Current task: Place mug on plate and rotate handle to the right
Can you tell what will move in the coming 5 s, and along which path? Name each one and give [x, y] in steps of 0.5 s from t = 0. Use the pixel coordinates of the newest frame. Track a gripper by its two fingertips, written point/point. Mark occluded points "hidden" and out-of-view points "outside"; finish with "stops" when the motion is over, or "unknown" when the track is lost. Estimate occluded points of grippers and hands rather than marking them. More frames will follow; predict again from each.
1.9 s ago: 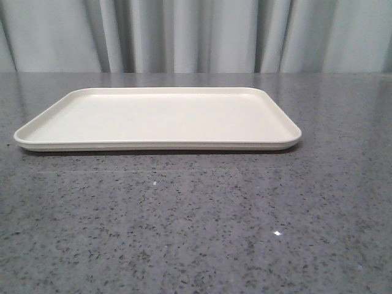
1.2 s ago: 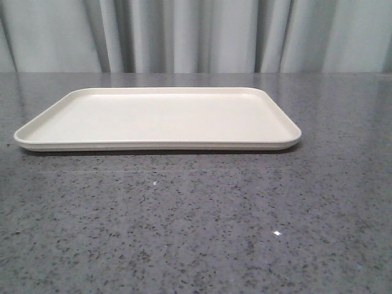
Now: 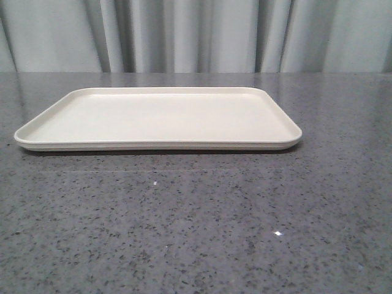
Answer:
white smiley mug with black handle: hidden hidden hidden hidden hidden hidden [4, 23] [121, 44] [157, 84] stops
left gripper: outside outside outside outside outside outside outside [76, 9]/[87, 12] [118, 53]/[130, 57] [118, 54]/[130, 57] [115, 55]/[135, 57]

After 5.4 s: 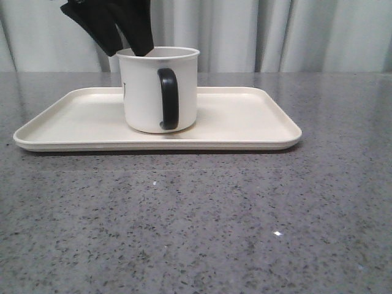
white smiley mug with black handle: [160, 89] [160, 89] [160, 89] [160, 89] [160, 89] [160, 89] [160, 89] [160, 89] [160, 89] [171, 85] [170, 46]
right gripper: outside outside outside outside outside outside outside [164, 54]/[206, 53] [178, 69]/[219, 70] [200, 73]/[210, 77] [190, 26]/[200, 28]

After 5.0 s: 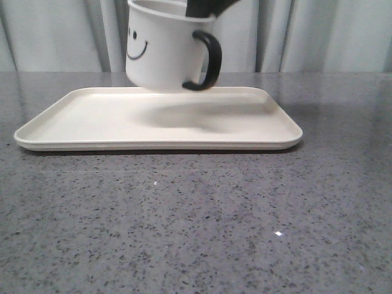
white smiley mug with black handle: [170, 46] [174, 29] [176, 20] [172, 46] [170, 73] [167, 78] [166, 78] [164, 81] [164, 81] [157, 87] [151, 92]
right gripper: [190, 26]/[200, 28] outside outside [163, 28]/[170, 26] [161, 52]/[168, 50] [160, 58]/[166, 56] [159, 58]/[165, 56] [158, 61]/[164, 59] [158, 61]/[164, 59] [150, 64]/[156, 60] [143, 67]/[148, 61]

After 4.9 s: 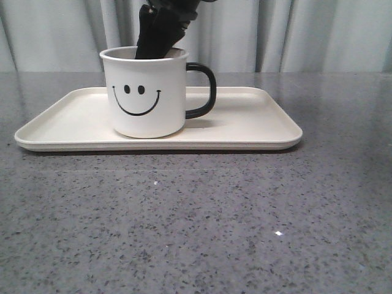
right gripper: [143, 67]/[148, 61] [143, 67]/[148, 61] [143, 67]/[148, 61] [131, 35]/[136, 27] outside outside outside outside outside outside outside

